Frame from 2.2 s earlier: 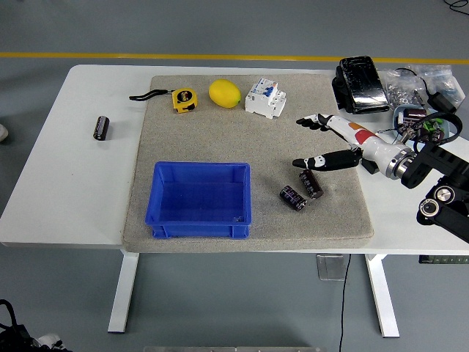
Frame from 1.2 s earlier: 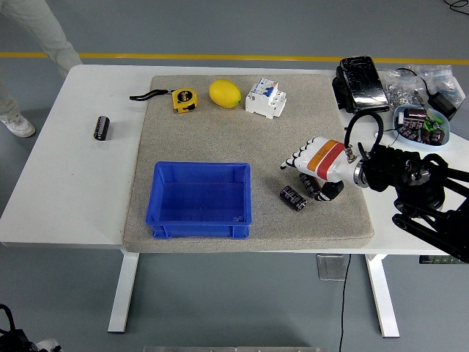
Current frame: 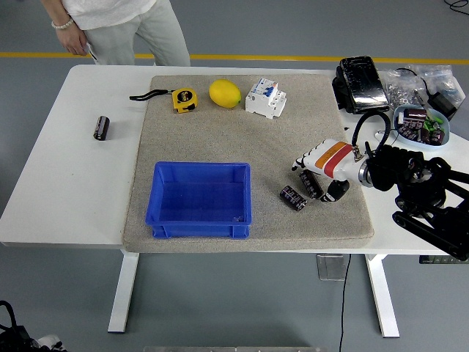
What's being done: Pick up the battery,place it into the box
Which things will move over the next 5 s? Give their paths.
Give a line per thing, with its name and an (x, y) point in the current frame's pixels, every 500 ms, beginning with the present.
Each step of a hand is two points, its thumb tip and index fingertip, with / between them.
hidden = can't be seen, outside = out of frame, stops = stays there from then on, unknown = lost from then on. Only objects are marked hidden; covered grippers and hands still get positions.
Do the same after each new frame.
long black cylindrical battery: (311, 184) (311, 184) (310, 183) (295, 174) (256, 169) (220, 190) (215, 206) (218, 203) (213, 209) (218, 204) (215, 208)
right robot hand: (322, 199)/(292, 169) (318, 199)/(292, 173) (315, 198)/(298, 177) (300, 190)/(285, 168) (261, 186)/(244, 160) (233, 196)/(204, 156) (249, 196)/(211, 149) (280, 198)/(249, 165) (297, 208)/(267, 179) (300, 217)/(270, 191) (304, 208)/(279, 189)
human hand with bracelet on the left: (86, 46)/(84, 55) (111, 48)/(109, 54) (135, 48)/(133, 54) (136, 54)/(134, 60) (135, 57)/(132, 64) (135, 57)/(132, 65) (134, 58)/(132, 65) (132, 54)/(130, 61) (129, 48)/(128, 55) outside outside
human hand with watch on the right: outside (221, 28)/(222, 32) (254, 52)/(256, 57) (245, 56)/(246, 60) (244, 56)/(246, 61) (244, 55)/(246, 61) (244, 55)/(245, 60) (241, 53)/(243, 58) (221, 45)/(222, 51) (182, 29)/(179, 40) (97, 21)/(95, 30)

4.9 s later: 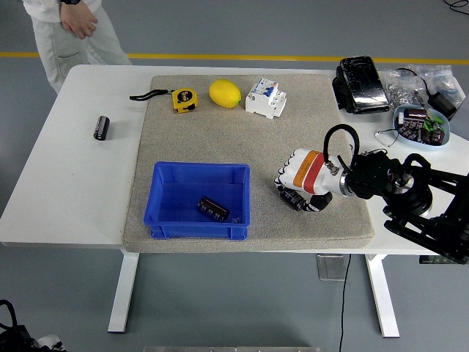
long black cylindrical battery: (214, 209) (218, 204) (216, 205) (217, 205) (218, 203) (221, 197) (215, 201) (224, 196) (217, 200) stops
short black cylindrical battery: (292, 198) (292, 197) (279, 176) (231, 167) (203, 185) (190, 215) (203, 214) (215, 213) (201, 215) (205, 214) (208, 213)
right robot hand: (304, 208)/(280, 189) (303, 205)/(277, 190) (291, 184)/(265, 169) (243, 176)/(215, 159) (221, 186)/(190, 164) (232, 179)/(190, 140) (252, 160)/(228, 113) (284, 161)/(279, 109) (359, 151)/(338, 109) (373, 158)/(357, 119) (371, 161)/(356, 122)

